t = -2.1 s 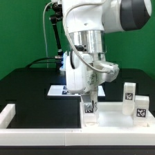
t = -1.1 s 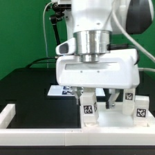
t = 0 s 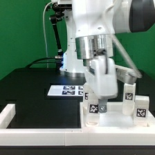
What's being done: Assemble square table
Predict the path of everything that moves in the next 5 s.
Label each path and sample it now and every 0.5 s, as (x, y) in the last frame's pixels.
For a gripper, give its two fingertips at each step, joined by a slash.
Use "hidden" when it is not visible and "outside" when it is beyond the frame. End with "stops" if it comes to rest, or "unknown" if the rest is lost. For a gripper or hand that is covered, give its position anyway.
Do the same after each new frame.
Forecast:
white table leg with tags: (93, 108) (91, 109) (90, 109) (90, 109) (92, 110) stops
gripper: (100, 108)/(102, 111) (99, 109)/(98, 112) (89, 105)/(103, 108) (83, 104)/(107, 107) (89, 105)/(98, 107) (91, 105)/(92, 108) (93, 104)/(99, 107) (83, 104)/(105, 108) (77, 105)/(104, 106) (85, 105)/(96, 106) (87, 104)/(89, 108)

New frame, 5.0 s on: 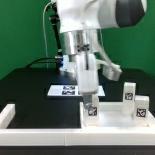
gripper: (87, 104)/(89, 108) (87, 103)/(89, 109) (84, 103)/(102, 108) (78, 106)/(107, 106) (86, 106)/(98, 107) (86, 105)/(94, 108) (88, 104)/(89, 108) (90, 104)/(87, 108) (90, 105)/(102, 110) (81, 107)/(107, 109) (87, 107)/(101, 109)

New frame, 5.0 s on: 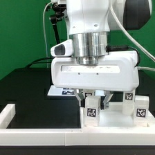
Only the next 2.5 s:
gripper: (87, 107)/(101, 109) (88, 107)/(94, 110) (92, 106)/(92, 110) (94, 106)/(89, 110) (94, 105)/(88, 111) (100, 81)/(91, 87)

